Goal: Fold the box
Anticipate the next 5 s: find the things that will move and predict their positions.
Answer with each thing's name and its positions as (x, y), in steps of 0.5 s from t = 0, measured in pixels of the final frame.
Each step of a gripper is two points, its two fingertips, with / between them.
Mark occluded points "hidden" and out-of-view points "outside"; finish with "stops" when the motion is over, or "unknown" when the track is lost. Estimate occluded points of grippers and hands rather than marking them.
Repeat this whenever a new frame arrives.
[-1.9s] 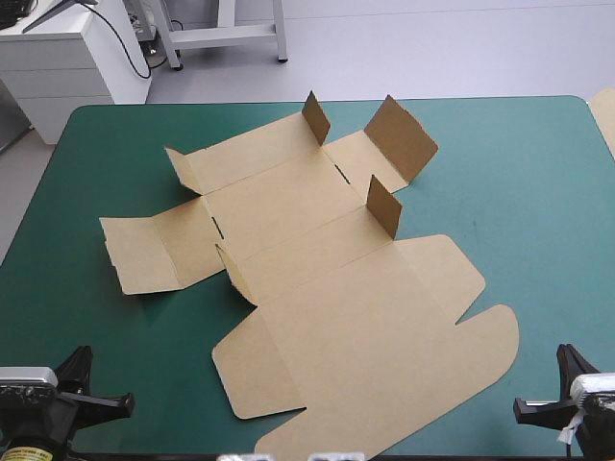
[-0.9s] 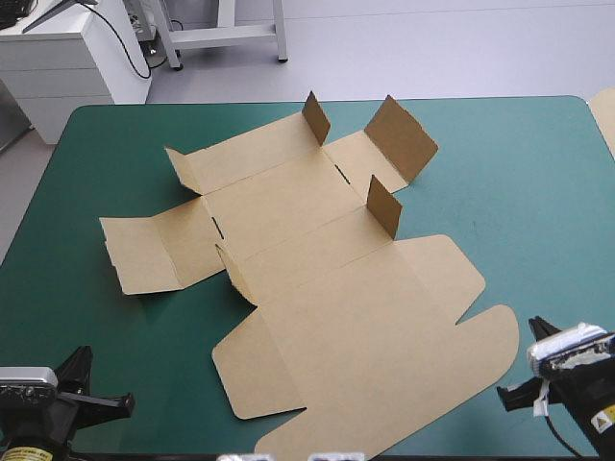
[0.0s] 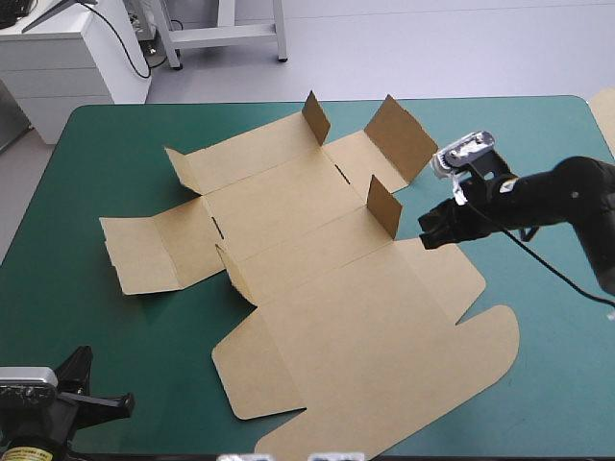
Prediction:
brown cardboard box: (323, 277) (323, 277) (324, 279) (331, 291) (338, 302) (332, 296) (332, 293) (332, 299) stops
left gripper: (81, 347)/(89, 347) (81, 347)/(89, 347) (81, 347)/(89, 347) (81, 347)/(89, 347) (81, 347)/(89, 347) (81, 347)/(89, 347) (81, 347)/(89, 347) (81, 347)/(89, 347) (75, 341)/(84, 341) (45, 328)/(54, 328) (15, 309)/(23, 309)
right gripper: (421, 223)/(428, 214) (390, 197)/(405, 190) (381, 211)/(389, 206) (375, 210)/(381, 204) (370, 208)/(373, 203) (331, 207)/(331, 201) (335, 202)/(336, 196) (334, 208)/(338, 194) (358, 177)/(365, 164) (414, 162)/(426, 154) (478, 208)/(493, 201)

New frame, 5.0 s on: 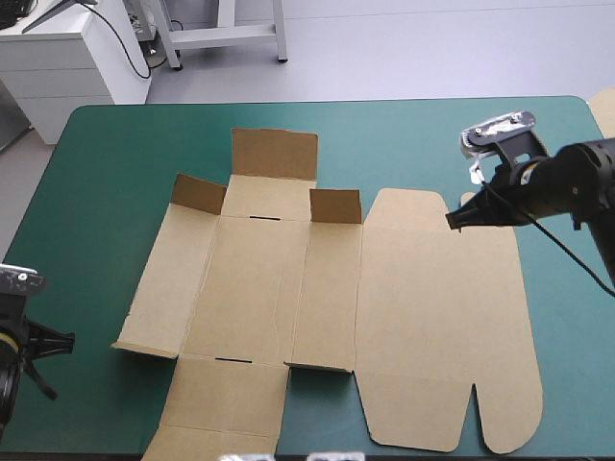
brown cardboard box: (332, 302) (332, 302) (332, 302) (333, 302) (333, 302) (334, 302) (336, 302) (335, 300) (329, 294) (328, 289) (337, 288)
left gripper: (13, 310)/(21, 310) (50, 285)/(57, 285) (112, 278)/(110, 282) (140, 280)/(132, 288) (167, 283)/(154, 295) (191, 286)/(171, 301) (192, 292)/(174, 304) (189, 283)/(184, 287) (220, 224)/(216, 225) (254, 179)/(250, 177) (280, 175)/(279, 172)
right gripper: (476, 205)/(490, 198) (515, 276)/(542, 253) (545, 343)/(562, 333) (547, 347)/(562, 339) (550, 350)/(562, 345) (552, 352)/(562, 349) stops

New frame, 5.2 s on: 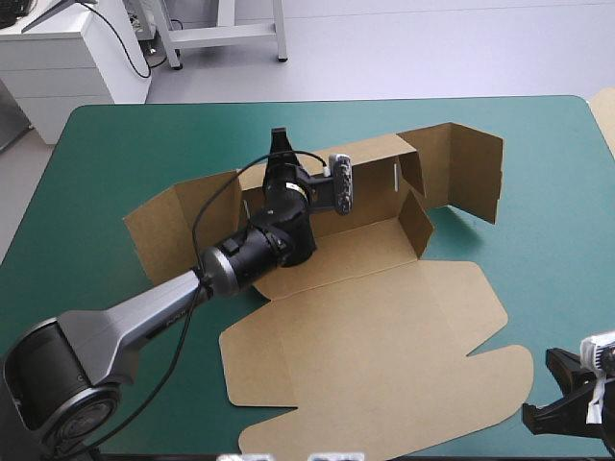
left gripper: (287, 179)/(287, 175) (295, 179)/(295, 175) (298, 179)/(298, 176) (298, 178)/(298, 174) (295, 176)/(295, 172) (295, 176)/(295, 172) (296, 176)/(296, 172) (295, 172)/(295, 169) (296, 168)/(296, 164) stops
right gripper: (548, 353)/(557, 349) (554, 347)/(566, 342) (520, 271)/(535, 262) (478, 181)/(487, 174) (463, 140)/(466, 133) (463, 146)/(464, 140) (468, 169)/(469, 162) (465, 174)/(466, 167) (461, 171)/(462, 164) (452, 188)/(453, 181) (443, 205)/(444, 198)

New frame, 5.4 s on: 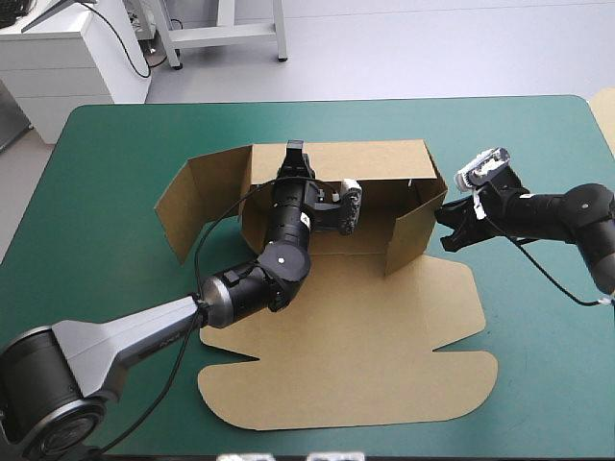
brown cardboard box: (331, 283) (331, 283) (329, 283) (327, 280) (335, 284) (340, 281) (353, 282) (357, 284) (357, 286) (363, 296) (360, 306)
left gripper: (298, 167)/(298, 162) (298, 167)/(298, 162) (295, 166)/(295, 161) (291, 165)/(291, 159) (293, 180)/(293, 155) (311, 202)/(312, 172) (316, 209)/(317, 200) (223, 149)/(226, 145) (77, 163)/(77, 160) (73, 211)/(73, 207) (74, 209)/(74, 204)
right gripper: (436, 217)/(437, 210) (416, 230)/(417, 224) (396, 223)/(413, 209) (406, 204)/(428, 195) (411, 199)/(423, 194) (414, 190)/(423, 186) (421, 186)/(429, 182) (422, 191)/(430, 187) (422, 192)/(430, 189) (428, 196)/(436, 193) (437, 213)/(446, 211)

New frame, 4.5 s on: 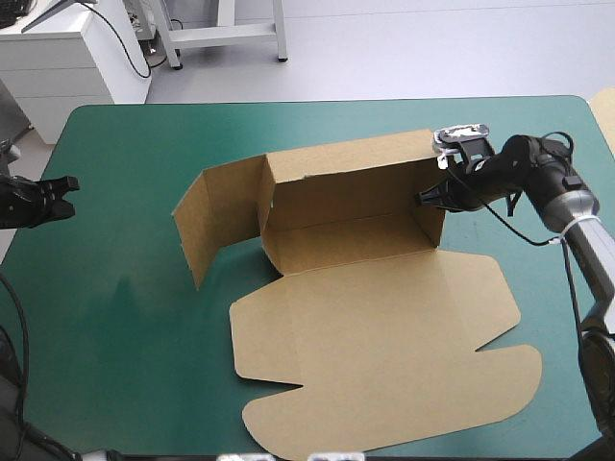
brown cardboard box: (363, 295) (360, 306) (358, 316) (365, 314) (372, 308) (372, 306) (372, 306) (373, 311) (365, 266) (365, 263) (361, 257)
left gripper: (73, 211)/(73, 207) (74, 209)/(74, 205) (75, 206)/(75, 202) (78, 207)/(77, 202) (83, 213)/(82, 208) (86, 216)/(85, 211) (86, 217)/(85, 212) (86, 215)/(85, 210) (100, 209)/(99, 204) (147, 198)/(147, 194) (167, 202)/(167, 197)
right gripper: (428, 195)/(435, 192) (436, 212)/(445, 210) (444, 229)/(455, 228) (440, 219)/(451, 218) (423, 196)/(448, 193) (422, 200)/(455, 195) (423, 216)/(449, 211) (427, 212)/(439, 208) (463, 163)/(474, 160) (474, 155)/(485, 152) (467, 149)/(479, 146)

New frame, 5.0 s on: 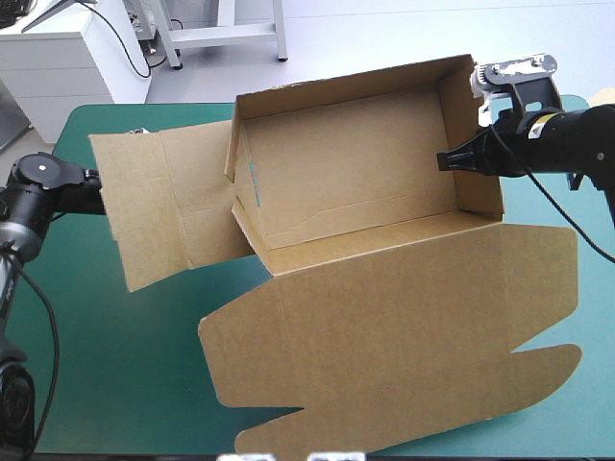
brown cardboard box: (360, 256) (379, 256) (403, 262) (410, 263) (408, 263) (401, 262) (392, 259) (387, 255) (391, 240) (398, 227) (384, 243)
left gripper: (168, 203)/(168, 198) (216, 203)/(216, 197) (251, 203)/(251, 197) (261, 207)/(261, 202) (267, 216)/(266, 207) (271, 207)/(267, 202) (284, 191)/(267, 204) (284, 177)/(256, 194) (275, 163)/(249, 180) (267, 154)/(246, 170) (264, 157)/(248, 165)
right gripper: (466, 149)/(478, 146) (464, 147)/(476, 144) (473, 151)/(485, 148) (478, 152)/(489, 149) (478, 152)/(490, 149) (473, 151)/(485, 148) (457, 148)/(468, 145) (439, 140)/(450, 137) (439, 126)/(451, 123) (449, 115)/(461, 112) (449, 131)/(461, 129)

